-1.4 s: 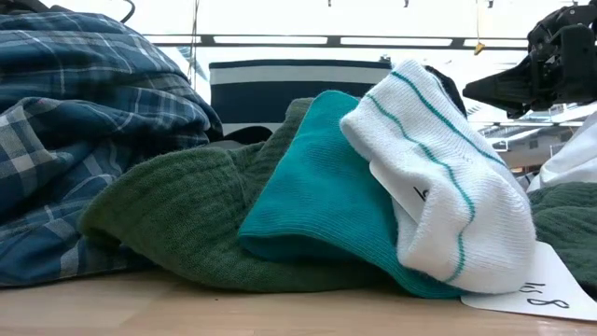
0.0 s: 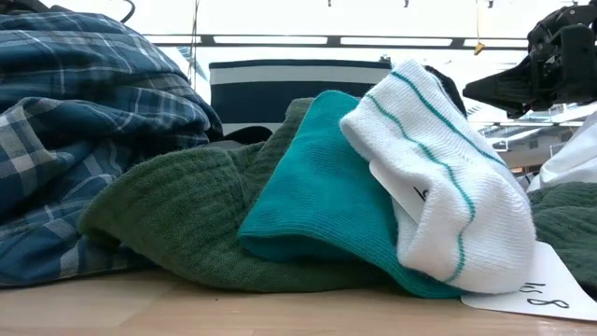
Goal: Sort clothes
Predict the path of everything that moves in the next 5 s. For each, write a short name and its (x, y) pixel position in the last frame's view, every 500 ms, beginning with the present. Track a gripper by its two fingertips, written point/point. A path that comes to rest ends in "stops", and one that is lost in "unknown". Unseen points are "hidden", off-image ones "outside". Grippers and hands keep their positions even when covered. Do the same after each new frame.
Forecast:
blue plaid shirt: (91, 149) (91, 149) (91, 149) (91, 149) (91, 149) (91, 149) (91, 149) (91, 149) (92, 147) (93, 145) (100, 124)
robot's left gripper: (153, 82)/(144, 76) (153, 79)/(144, 73) (158, 52)/(152, 41) (185, 38)/(184, 25) outside (156, 12)/outside (153, 15)/outside (148, 19)/outside (139, 62)/(160, 43) (115, 116)/(127, 107) (138, 0)/outside

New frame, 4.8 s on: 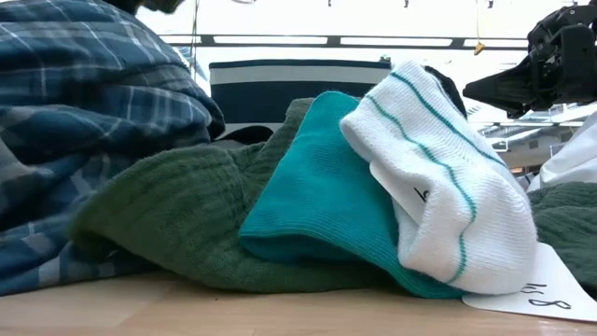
blue plaid shirt: (93, 144) (108, 94) (133, 52) (159, 38) (164, 44) (224, 35) (282, 22) hidden hidden hidden hidden
robot's left gripper: (127, 69)/(127, 68) outside outside outside outside outside outside (336, 5)/(337, 5) (309, 28)/(315, 20) outside outside

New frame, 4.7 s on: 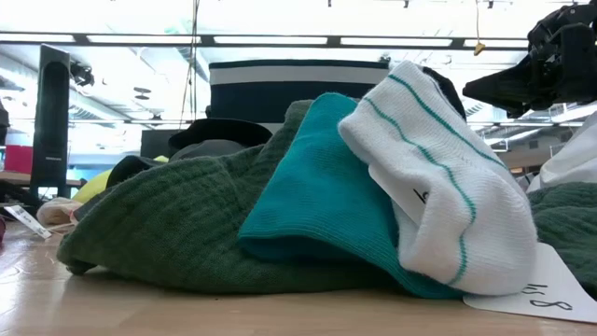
green garment: (317, 213) (317, 213) (317, 213) (317, 213) (317, 213) (317, 213) (317, 212) (316, 206) (320, 191) (342, 143) (364, 96)
teal sock: (338, 198) (338, 198) (338, 198) (338, 198) (338, 198) (338, 198) (338, 198) (337, 200) (345, 202) (384, 209) (423, 216)
white sock with teal stripes and dark tip: (444, 177) (444, 177) (444, 177) (444, 177) (444, 177) (444, 177) (444, 178) (445, 181) (453, 188) (491, 211) (530, 235)
robot's left gripper: outside outside (187, 43)/(186, 34) (169, 87)/(169, 80) (170, 85)/(169, 79) (170, 85)/(169, 79) (172, 79)/(168, 72) (166, 85)/(160, 79) stops
robot's right gripper: (464, 90)/(462, 94) (464, 90)/(462, 94) (464, 86)/(461, 92) (439, 71)/(438, 74) (436, 86)/(434, 91) (407, 99)/(403, 108) (381, 153)/(381, 153) (363, 93)/(363, 93) outside outside outside

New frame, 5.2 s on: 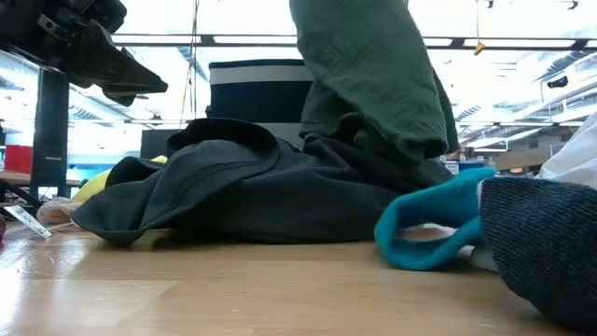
green garment: (373, 77) (360, 89) (362, 103) (362, 105) (362, 105) (362, 105) (362, 105) (362, 105) (362, 105) (353, 103) (325, 94)
navy and white striped basket: (319, 129) (319, 129) (319, 129) (319, 129) (319, 129) (319, 129) (319, 129) (319, 129) (319, 129) (315, 128) (300, 127)
robot's right gripper: outside outside (332, 70)/(332, 70) (328, 79)/(331, 82) (323, 74)/(329, 80) (340, 46)/(346, 51) outside/(400, 3) (421, 45)/(424, 55) (380, 92)/(385, 110) (333, 93)/(341, 121) (268, 64)/(268, 66)

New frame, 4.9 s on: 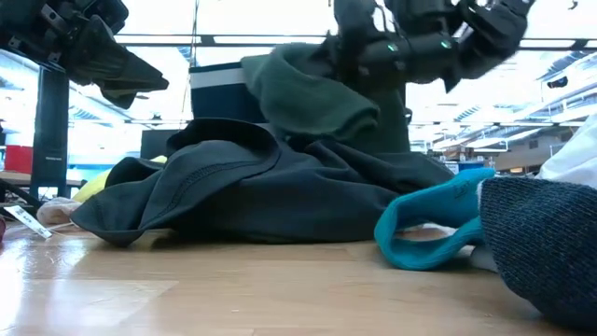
green garment: (331, 98) (298, 79) (294, 42) (305, 68) (312, 80) (315, 89) hidden hidden hidden hidden hidden
robot's left gripper: (167, 84)/(160, 77) (166, 85)/(160, 78) (166, 86)/(159, 80) (165, 89)/(158, 83) (165, 88)/(158, 83) (165, 88)/(158, 83) (168, 80)/(161, 75) (179, 55)/(174, 48) stops
robot's right gripper: (276, 75)/(279, 85) (241, 10)/(241, 10) outside (298, 39)/(298, 39) (317, 116)/(317, 116) (319, 113)/(321, 113) (328, 79)/(333, 84) (369, 22)/(372, 32) (428, 15)/(424, 32) (415, 81)/(409, 97) (391, 93)/(386, 108)

